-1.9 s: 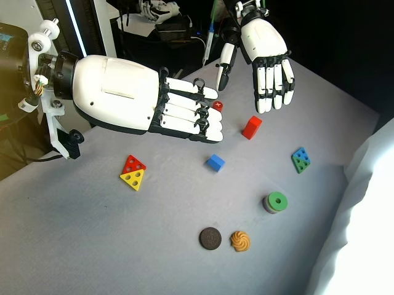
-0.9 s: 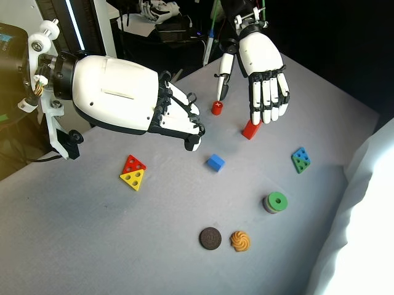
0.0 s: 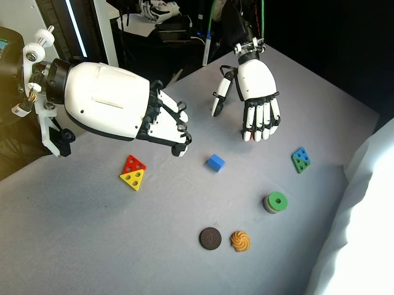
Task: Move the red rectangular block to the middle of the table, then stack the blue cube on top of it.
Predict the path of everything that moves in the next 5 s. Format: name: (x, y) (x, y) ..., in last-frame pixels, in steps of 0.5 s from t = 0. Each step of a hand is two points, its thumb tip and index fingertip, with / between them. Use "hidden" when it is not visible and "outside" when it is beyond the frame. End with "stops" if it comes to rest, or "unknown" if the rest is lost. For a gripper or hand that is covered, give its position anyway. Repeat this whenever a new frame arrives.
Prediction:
red rectangular block: (252, 127) (252, 127) (252, 127) (252, 127) (251, 127) (251, 127) (251, 127) (250, 125) (247, 125) (244, 127) (239, 132)
left robot hand: (145, 114)/(186, 120) (145, 116)/(185, 121) (145, 117)/(183, 122) (145, 117)/(183, 123) (145, 117)/(182, 123) (145, 117)/(181, 123) (145, 117)/(180, 124) (145, 117)/(179, 124) stops
right robot hand: (214, 116)/(247, 140) (222, 119)/(254, 141) (228, 120)/(261, 141) (233, 121)/(262, 141) (235, 124)/(262, 142) (236, 125)/(260, 141) (238, 126)/(258, 140) (242, 124)/(255, 137) (240, 125)/(252, 138) (237, 126)/(249, 140) (231, 131)/(244, 146)

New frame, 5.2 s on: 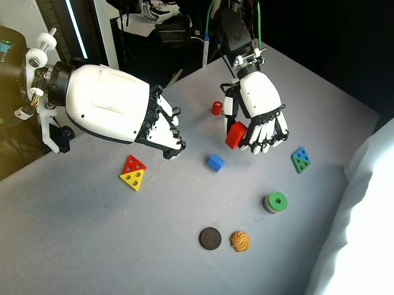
red rectangular block: (236, 135) (233, 140) (234, 143) (232, 144) stops
left robot hand: (144, 117)/(177, 124) (144, 117)/(176, 124) (144, 117)/(176, 124) (144, 117)/(176, 124) (144, 117)/(175, 124) (144, 117)/(175, 125) (144, 119)/(176, 127) (146, 133)/(180, 141) (161, 146)/(198, 157) (189, 144)/(233, 154) (202, 151)/(243, 162)
right robot hand: (228, 133)/(241, 149) (225, 139)/(238, 153) (227, 141)/(239, 155) (225, 143)/(237, 157) (218, 147)/(243, 160) (207, 145)/(247, 164) (211, 141)/(261, 164) (223, 132)/(275, 155) (228, 115)/(277, 141) (219, 96)/(265, 128) (214, 87)/(258, 121)

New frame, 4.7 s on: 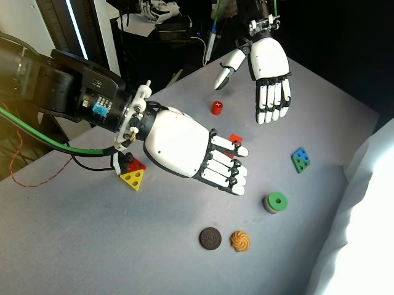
left robot hand: (200, 143)/(246, 153) (203, 156)/(240, 168) (207, 157)/(248, 165) (206, 162)/(246, 176) (206, 162)/(234, 173) (208, 161)/(227, 170) (209, 160)/(225, 168) (221, 150)/(237, 157) (233, 140)/(250, 145) (242, 131)/(260, 134) (241, 126)/(258, 131)
right robot hand: (216, 88)/(260, 123) (213, 86)/(256, 119) (212, 87)/(255, 118) (212, 87)/(255, 118) (214, 87)/(256, 118) (214, 88)/(256, 118) (215, 88)/(256, 118) (219, 90)/(260, 116) (223, 92)/(264, 115) (226, 93)/(268, 114) (224, 93)/(267, 113)

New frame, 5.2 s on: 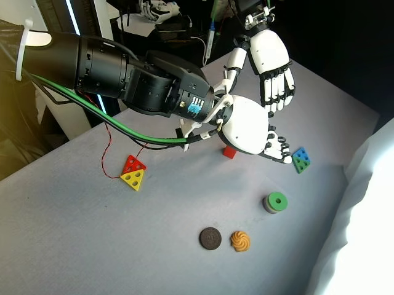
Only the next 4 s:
left robot hand: (241, 125)/(257, 129) (237, 131)/(253, 136) (237, 134)/(253, 139) (236, 134)/(252, 139) (235, 133)/(251, 138) (234, 134)/(252, 139) (233, 135)/(253, 140) (231, 135)/(284, 141) (229, 146)/(282, 155)

